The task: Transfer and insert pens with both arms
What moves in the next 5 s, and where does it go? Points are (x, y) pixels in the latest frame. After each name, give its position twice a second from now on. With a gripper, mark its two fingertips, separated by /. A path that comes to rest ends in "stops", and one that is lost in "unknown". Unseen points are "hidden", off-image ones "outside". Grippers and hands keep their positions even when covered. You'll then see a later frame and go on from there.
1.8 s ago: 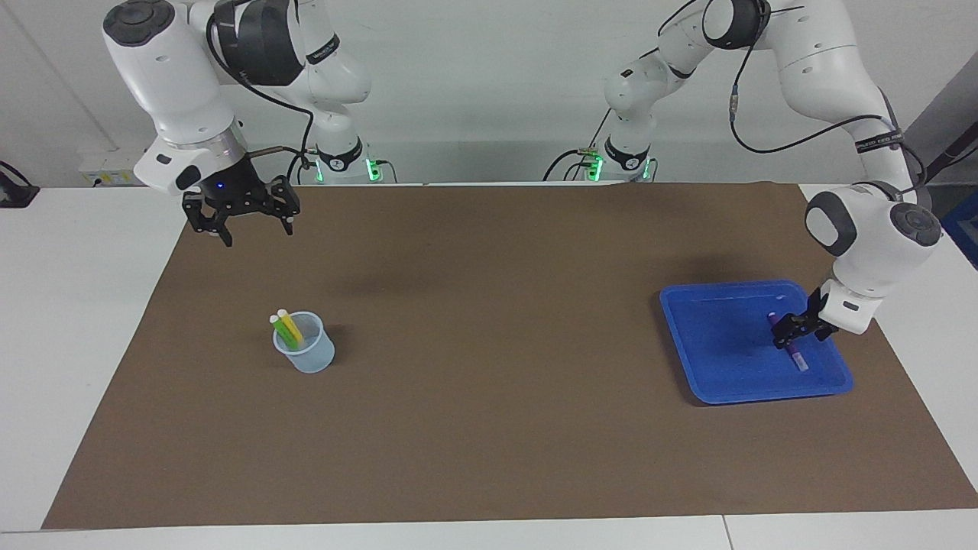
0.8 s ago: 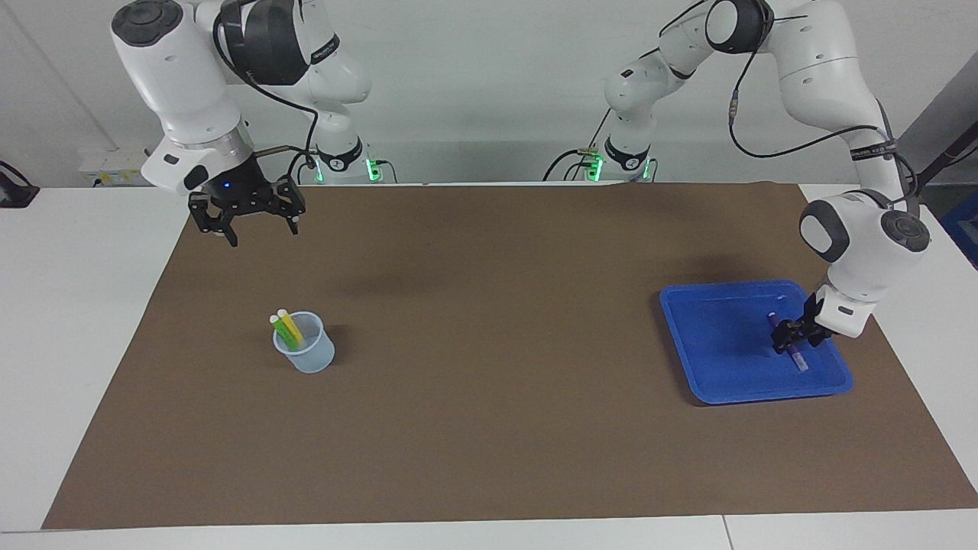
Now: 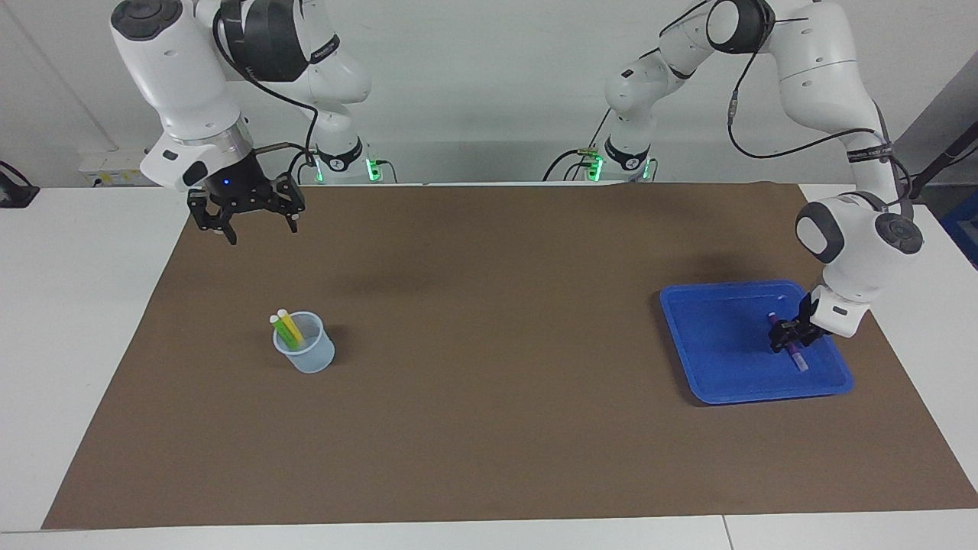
purple pen: (789, 342) (785, 340) (782, 332) (781, 325) (762, 324) (727, 320) (686, 314) (631, 311) (583, 309) (548, 309) (516, 307)
robot's left gripper: (777, 351)/(804, 345) (786, 350)/(792, 348) (785, 335)/(791, 334) (780, 333)/(787, 332) (757, 335)/(762, 334) (725, 327)/(729, 325) (672, 323)/(676, 320) (632, 319)/(635, 314) (593, 321)/(592, 314) (538, 320)/(537, 312) (503, 317)/(501, 309)
robot's right gripper: (236, 240)/(292, 229) (237, 240)/(293, 229) (238, 240)/(294, 229) (238, 240)/(294, 229) (239, 240)/(294, 229) (241, 240)/(296, 229) (244, 240)/(299, 228) (258, 239)/(311, 226) (323, 233)/(368, 219) (403, 237)/(446, 219) (433, 263)/(476, 245)

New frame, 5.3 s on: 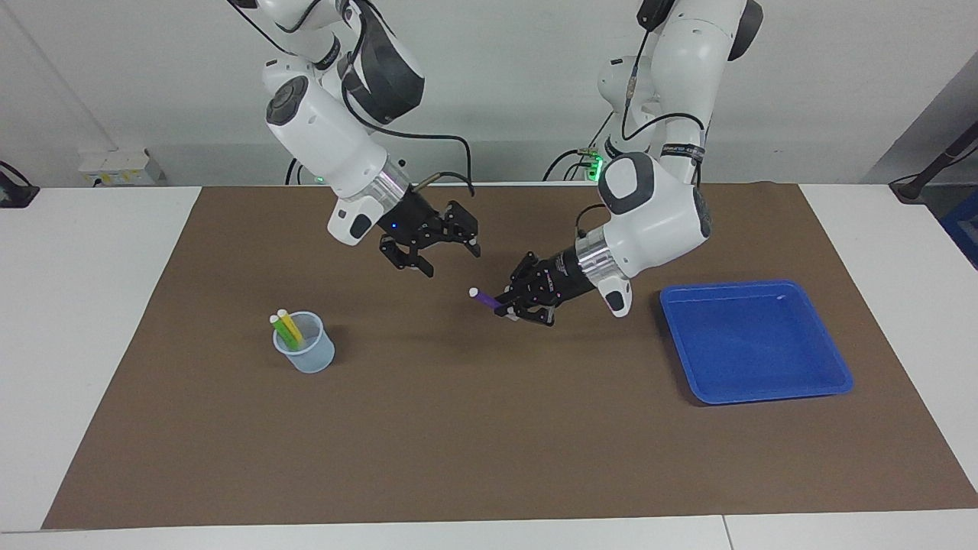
purple pen: (495, 306) (471, 292) (468, 290) (468, 291) (463, 294) (425, 303) (320, 311) (288, 320) (295, 331) (299, 344) (302, 346)
robot's left gripper: (490, 310)/(489, 302) (472, 300)/(471, 292) (472, 301)/(472, 294) (473, 302)/(472, 294) (474, 305)/(473, 294) (488, 320)/(482, 279) (521, 327)/(519, 289) (587, 332)/(600, 304) (617, 332)/(649, 316) (666, 332)/(711, 328) (700, 296)/(751, 290)
robot's right gripper: (432, 282)/(476, 262) (438, 291)/(471, 277) (446, 290)/(467, 280) (453, 287)/(463, 283) (452, 288)/(462, 284) (422, 295)/(431, 292) (303, 302)/(314, 298) (263, 314)/(274, 310) (279, 320)/(289, 316) (259, 321)/(303, 307) (244, 272)/(296, 258)

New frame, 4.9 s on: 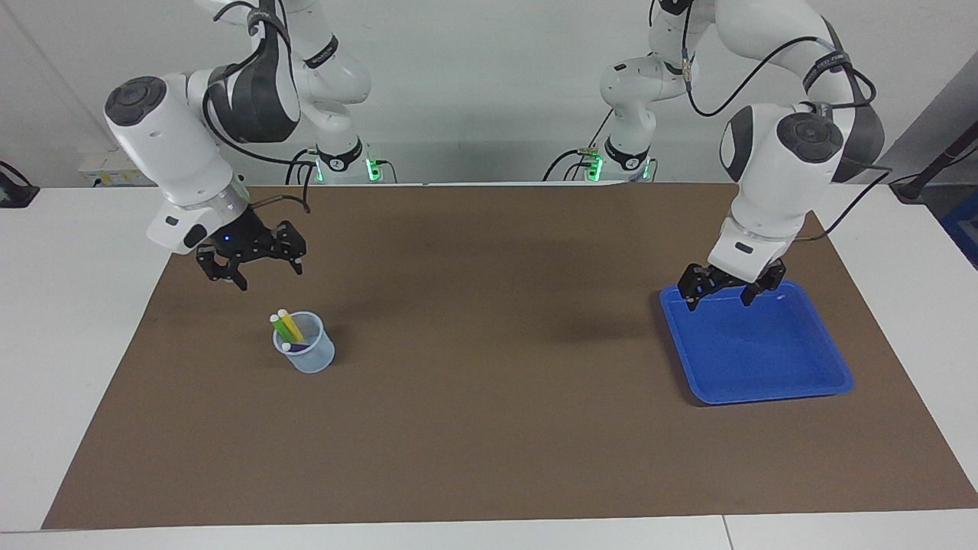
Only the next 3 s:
robot's left gripper: (692, 312)/(741, 307) (707, 276)/(759, 269) (729, 249)/(777, 241) stops
robot's right gripper: (247, 289)/(298, 274) (237, 228)/(291, 215) (232, 201)/(286, 190) (232, 201)/(286, 190) (230, 201)/(285, 190) (233, 201)/(287, 189) (248, 200)/(301, 186)

